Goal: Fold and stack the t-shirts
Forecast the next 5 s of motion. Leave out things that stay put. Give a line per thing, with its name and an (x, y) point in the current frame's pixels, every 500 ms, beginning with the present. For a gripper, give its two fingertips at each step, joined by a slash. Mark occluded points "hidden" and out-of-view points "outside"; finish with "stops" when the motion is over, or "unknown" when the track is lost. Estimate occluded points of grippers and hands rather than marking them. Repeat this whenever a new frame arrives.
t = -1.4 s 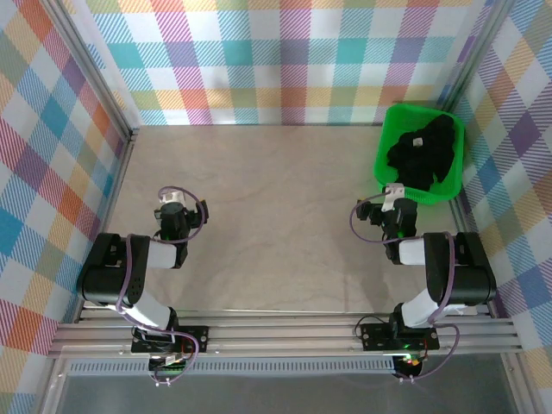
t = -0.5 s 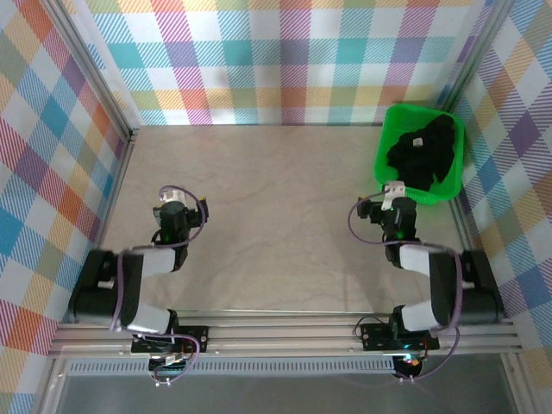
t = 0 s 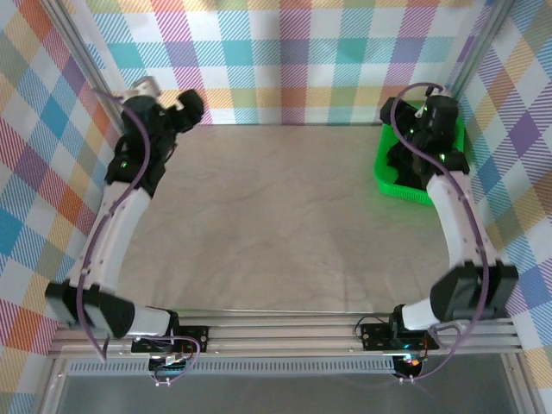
black t-shirt: (423, 153) (419, 153) (415, 153) (398, 129) (335, 101) (231, 178) (270, 170) (283, 142) (260, 181) (246, 204) (249, 201)
robot's left gripper: (167, 111)/(194, 97) (264, 145)/(287, 139) (250, 151)/(274, 144) (255, 157)/(279, 150) (213, 153)/(242, 143) (139, 162)/(170, 144) (185, 179)/(212, 168) (169, 176)/(199, 162) (189, 192)/(211, 183) (237, 202)/(260, 198) (254, 185)/(278, 186)
robot's right gripper: (392, 105)/(416, 118) (408, 141)/(425, 160) (411, 156)/(411, 156) (420, 92)/(420, 92) (320, 35)/(320, 35) (249, 178)/(249, 178) (298, 118)/(298, 118) (228, 155)/(238, 149) (300, 159)/(314, 164) (318, 162)/(332, 168) (324, 169)/(331, 171)

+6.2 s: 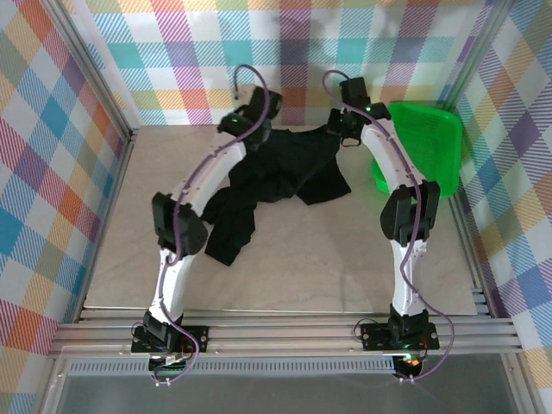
black t-shirt: (269, 179) (284, 152) (299, 124) (314, 96) (307, 97) (251, 184) (248, 183) stops
robot's left gripper: (245, 120)/(246, 120) (218, 93)/(219, 93) (220, 87)/(221, 87) (235, 31)/(236, 31) outside (145, 141)/(166, 123) (200, 247)/(213, 236) (229, 249)/(236, 237) (234, 249)/(239, 241) (236, 247)/(239, 242) (220, 230)/(221, 229)
robot's right gripper: (338, 127)/(338, 127) (360, 78)/(360, 78) (361, 84)/(361, 84) (401, 29)/(401, 29) (326, 45)/(326, 45) (213, 206)/(228, 205) (308, 168)/(318, 172) (314, 188)/(324, 192) (317, 185)/(327, 189) (316, 185)/(327, 189) (325, 184)/(336, 188)

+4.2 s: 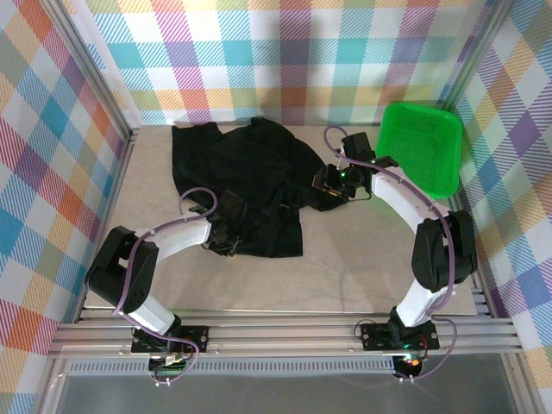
black t-shirt: (248, 183) (248, 183) (245, 189) (241, 196) (237, 202) (240, 201) (243, 203) (247, 205) (249, 206) (250, 206) (249, 195)
green plastic basket: (417, 151) (417, 151) (418, 150) (419, 150) (419, 149) (424, 143) (428, 146) (430, 153) stops
robot's left gripper: (234, 249)/(239, 241) (235, 243)/(235, 243) (203, 239)/(203, 238) (181, 263)/(181, 263) (182, 265)/(182, 264) (187, 267)/(188, 266) (185, 275)/(192, 263) (189, 277)/(196, 263) (189, 276)/(195, 264) (196, 279)/(199, 272) (192, 250)/(193, 250)
robot's right gripper: (317, 185)/(327, 189) (317, 185)/(327, 189) (334, 192)/(345, 197) (343, 208)/(353, 215) (348, 204)/(348, 204) (361, 168)/(361, 168) (359, 186)/(359, 186) (377, 197)/(377, 197) (364, 201)/(364, 201) (363, 202)/(363, 202) (357, 196)/(357, 196)

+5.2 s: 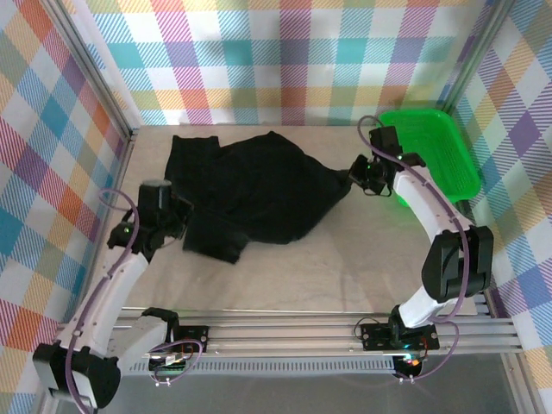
black t-shirt: (248, 188) (271, 130) (269, 141) (268, 153) (268, 101) (257, 130) (248, 180) (250, 187) (253, 194) (255, 201) (255, 201)
robot's left gripper: (187, 209)/(187, 208) (144, 100)/(145, 99) (85, 68)/(85, 67) (147, 59)/(147, 59) (137, 37)/(137, 36) (167, 174)/(169, 160) (182, 230)/(188, 217) (199, 232)/(204, 225) (212, 249)/(218, 243) (202, 262)/(211, 254) (187, 248)/(194, 239)
robot's right gripper: (355, 178)/(355, 178) (402, 78)/(402, 78) (454, 59)/(454, 59) (400, 52)/(400, 52) (419, 16)/(419, 16) (399, 135)/(405, 145) (353, 192)/(363, 199) (335, 195)/(341, 199) (367, 236)/(374, 240) (361, 217)/(368, 221) (343, 213)/(349, 215)

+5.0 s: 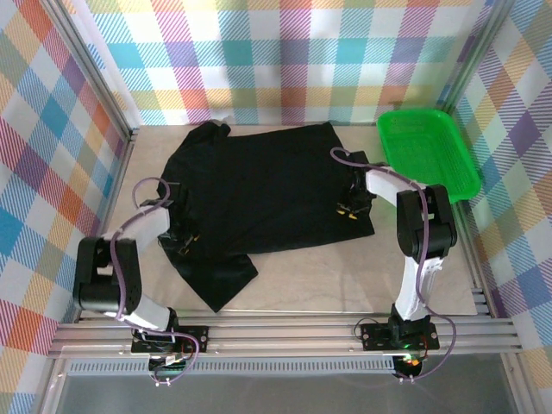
black t-shirt: (255, 201) (273, 204) (275, 204) (276, 205) (275, 205) (272, 208) (272, 212) (276, 210) (277, 193) (277, 188) (277, 188)
robot's left gripper: (187, 249)/(194, 239) (200, 228)/(208, 220) (183, 228)/(196, 216) (192, 284)/(203, 274) (206, 290)/(206, 289) (196, 299)/(197, 299) (199, 300)/(200, 299) (198, 269)/(198, 269) (211, 192)/(212, 191) (206, 179)/(207, 178) (204, 176)/(204, 176)
robot's right gripper: (343, 213)/(349, 215) (364, 237)/(372, 240) (363, 214)/(375, 219) (364, 239)/(376, 246) (369, 249)/(380, 257) (381, 263)/(390, 272) (384, 270)/(384, 270) (383, 263)/(383, 263) (384, 219)/(384, 219) (382, 209)/(382, 209) (381, 204)/(381, 204)

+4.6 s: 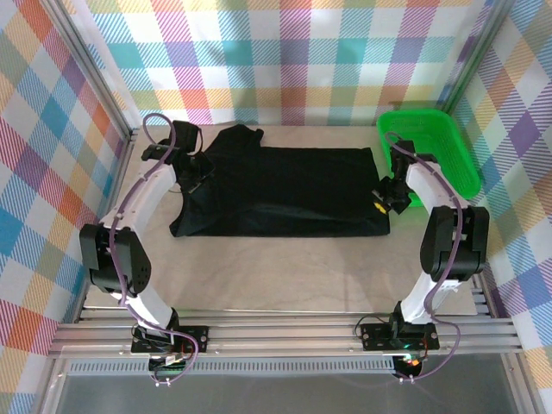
black t-shirt: (277, 188) (277, 188) (277, 188) (277, 188) (277, 188) (278, 188) (275, 194) (269, 210) (265, 221) stops
robot's left gripper: (206, 178)/(206, 178) (205, 174)/(206, 174) (188, 189)/(201, 179) (191, 227)/(197, 222) (177, 218)/(182, 215) (160, 209)/(170, 204) (177, 225)/(182, 222) (167, 245)/(171, 241) (156, 260)/(165, 248) (210, 252)/(219, 237) (221, 239)/(222, 237)
robot's right gripper: (382, 208)/(382, 208) (381, 203)/(381, 203) (378, 193)/(386, 199) (365, 222)/(366, 223) (367, 226)/(370, 227) (368, 224)/(372, 226) (362, 222)/(368, 224) (357, 239)/(363, 240) (349, 250)/(361, 252) (311, 214)/(323, 220) (311, 214)/(321, 221)

